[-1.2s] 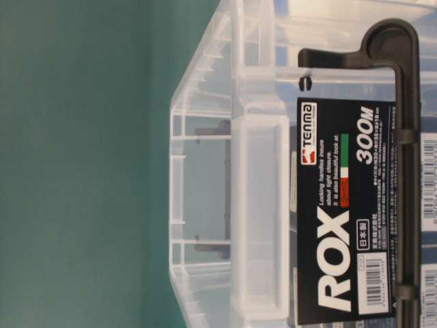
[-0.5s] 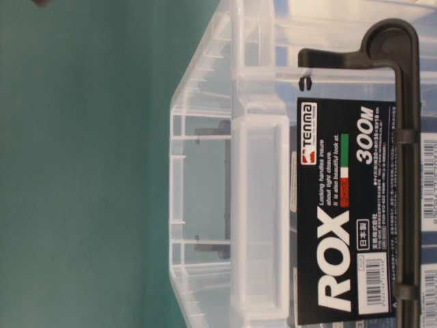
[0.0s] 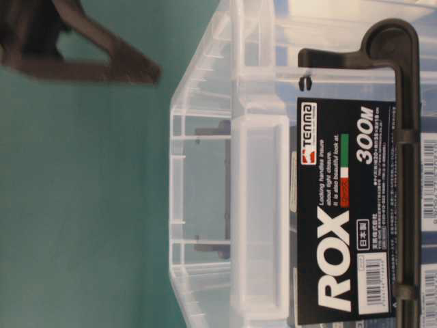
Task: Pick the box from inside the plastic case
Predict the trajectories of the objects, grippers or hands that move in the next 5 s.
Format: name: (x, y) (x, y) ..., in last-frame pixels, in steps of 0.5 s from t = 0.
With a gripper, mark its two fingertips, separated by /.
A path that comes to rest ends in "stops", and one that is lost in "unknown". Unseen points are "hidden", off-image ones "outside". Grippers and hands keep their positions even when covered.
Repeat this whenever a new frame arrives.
small black product box with white label: (341, 179) (341, 179) (341, 179) (341, 179) (341, 179) (342, 179) (339, 178) (244, 134) (128, 81) (13, 27) (143, 3)
black robot gripper: (161, 75)/(152, 79) (200, 117)/(192, 123) (238, 156)/(230, 162) (290, 177)/(272, 180) (317, 182)/(293, 184) (323, 184)/(299, 185) (336, 183)/(318, 185) outside outside outside outside

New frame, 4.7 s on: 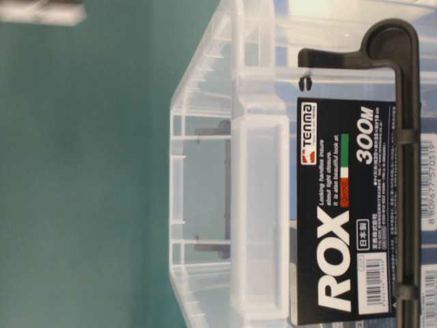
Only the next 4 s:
small black product box with white label: (38, 2) (195, 4) (310, 9) (329, 16) stops
black robot gripper: outside outside (299, 17)/(289, 6) (314, 32)/(302, 18) (309, 37)/(293, 22) (303, 42)/(284, 26) outside outside outside

